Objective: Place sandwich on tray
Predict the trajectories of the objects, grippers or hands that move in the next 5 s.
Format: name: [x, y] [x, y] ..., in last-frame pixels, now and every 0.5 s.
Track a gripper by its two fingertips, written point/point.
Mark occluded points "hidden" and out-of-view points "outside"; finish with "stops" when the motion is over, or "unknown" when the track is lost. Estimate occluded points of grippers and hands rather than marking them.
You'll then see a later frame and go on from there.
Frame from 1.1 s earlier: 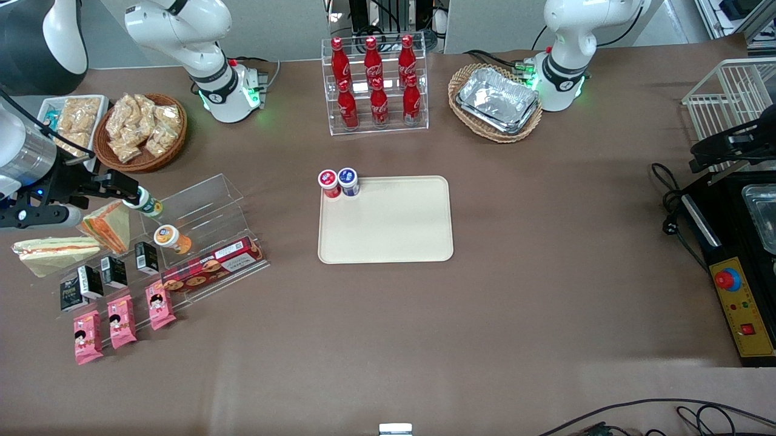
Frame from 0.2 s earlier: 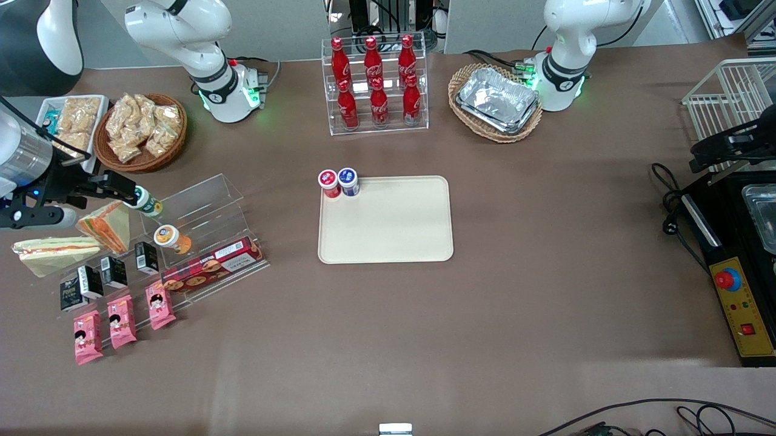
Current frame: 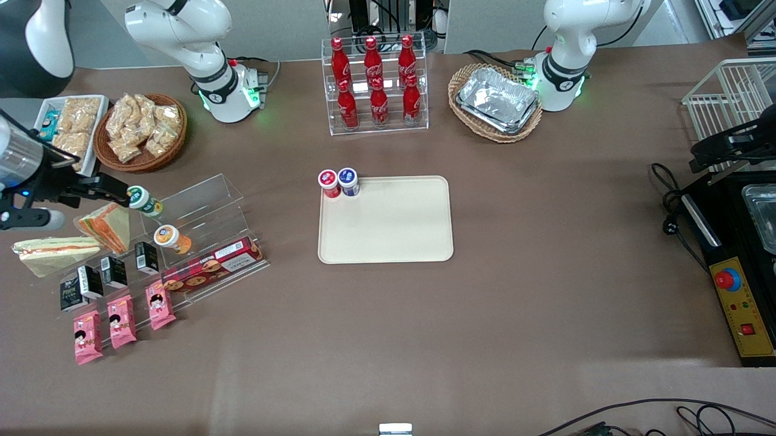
wrapped triangular sandwich: [53, 254] [53, 254] [53, 254] [53, 254] [53, 254] [53, 254] [53, 254] [53, 254] [52, 254] [58, 254] [90, 253]
gripper: [82, 204]/[127, 203] [28, 195]/[68, 206] [8, 189]/[26, 222] [5, 215]/[10, 252] [13, 236]/[17, 272] [36, 240]/[41, 274] [36, 237]/[42, 270] [41, 238]/[47, 270] [45, 245]/[50, 264] [32, 250]/[37, 262] [9, 247]/[17, 259]

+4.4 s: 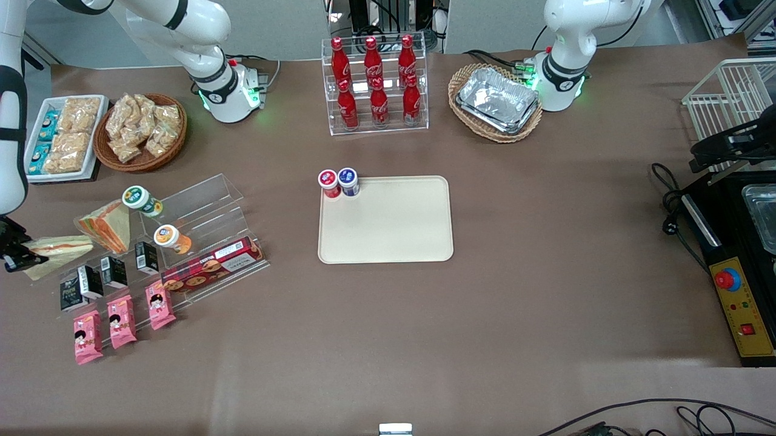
wrapped triangular sandwich: [50, 254] [82, 253] [115, 252] [154, 248] [238, 231] [310, 217] [356, 214] [376, 225] [386, 230] [384, 235] [383, 239]
gripper: [39, 249]/[43, 262] [11, 247]/[18, 259] [50, 254]/[64, 262] [136, 254]/[153, 254] [227, 234]/[243, 225] [311, 202]/[322, 189] [354, 218]/[361, 204] [383, 231]/[385, 217] [392, 236]/[393, 223] [390, 241]/[390, 229] [388, 247]/[388, 229]

